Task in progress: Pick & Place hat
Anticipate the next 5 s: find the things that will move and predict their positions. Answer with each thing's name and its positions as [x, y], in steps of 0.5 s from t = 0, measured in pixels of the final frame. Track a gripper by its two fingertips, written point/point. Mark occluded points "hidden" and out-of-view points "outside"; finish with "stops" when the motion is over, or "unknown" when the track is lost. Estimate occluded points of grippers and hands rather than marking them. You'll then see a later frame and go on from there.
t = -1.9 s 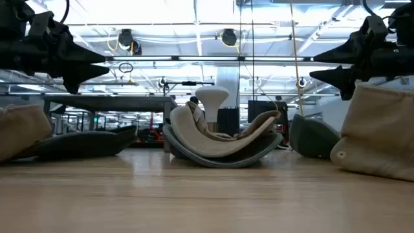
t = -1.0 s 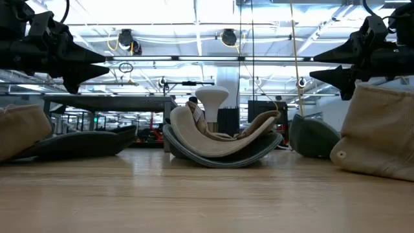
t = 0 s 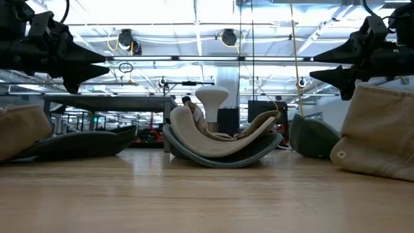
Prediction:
robot's left gripper: [110, 72]/[106, 61] [110, 72]/[106, 61] [111, 67]/[107, 58] [105, 15]/[98, 2] [98, 28]/[95, 16] [85, 33]/[82, 21] [70, 22]/[71, 3] [56, 11]/outside outside outside outside

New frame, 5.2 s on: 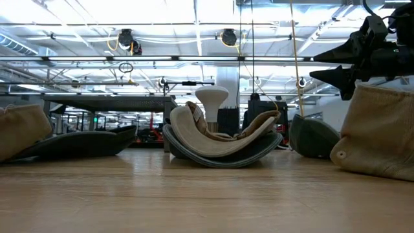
tan baseball cap: [16, 131] [16, 131] [16, 131] [17, 123] [19, 110] [31, 89] [84, 39] [154, 10] hidden hidden hidden
robot's left gripper: outside outside outside outside outside [11, 14]/[12, 13] outside outside outside outside outside
robot's right gripper: [315, 68]/[312, 80] [315, 67]/[312, 80] [315, 68]/[312, 80] [315, 67]/[312, 80] [315, 68]/[312, 80] [315, 67]/[312, 80] [315, 66]/[312, 78] [315, 60]/[312, 74] [322, 23]/[315, 38] [316, 10]/[311, 26] outside

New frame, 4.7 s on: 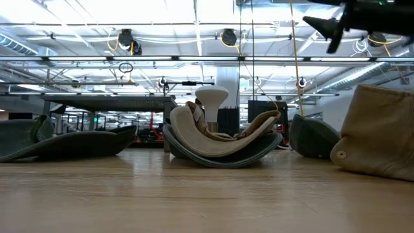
robot's right gripper: outside/[301, 3] outside outside outside outside outside outside outside outside outside outside

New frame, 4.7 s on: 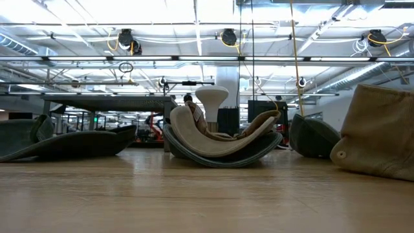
tan baseball cap: hidden hidden hidden hidden [163, 5] [206, 1] [188, 7] [171, 12] [151, 14] [133, 23] [119, 43]
robot's left gripper: outside outside outside outside outside outside outside outside outside outside [126, 14]/[125, 15]

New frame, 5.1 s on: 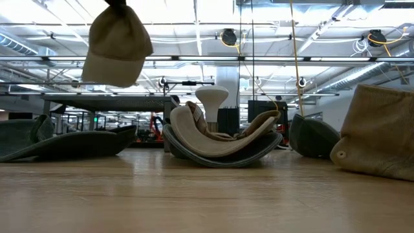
tan baseball cap: [116, 48] [116, 58] [116, 68] [124, 71] [129, 79] [130, 82] [132, 84] stops
robot's left gripper: [126, 16]/[125, 17] [112, 31]/[111, 32] [124, 47]/[122, 48] [139, 50]/[137, 50] [150, 64]/[149, 64] [158, 66]/[154, 68] [162, 63]/[154, 67] [156, 52]/[161, 51] [156, 60]/[168, 54] [166, 79]/[175, 76] [162, 83]/[171, 81]

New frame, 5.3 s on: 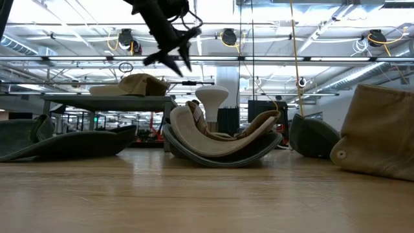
tan baseball cap: [133, 86] [133, 86] [133, 86] [133, 86] [133, 86] [133, 86] [133, 86] [133, 86] [133, 86] [131, 87] [121, 87]
robot's left gripper: [186, 74]/[194, 69] [176, 44]/[184, 41] [163, 38]/[172, 37] [164, 52]/[177, 51] [166, 70]/[176, 73] [158, 70]/[167, 75] [160, 73]/[169, 79] [163, 77]/[173, 83] [158, 83]/[168, 90] [158, 88]/[167, 95] [150, 87]/[151, 89]

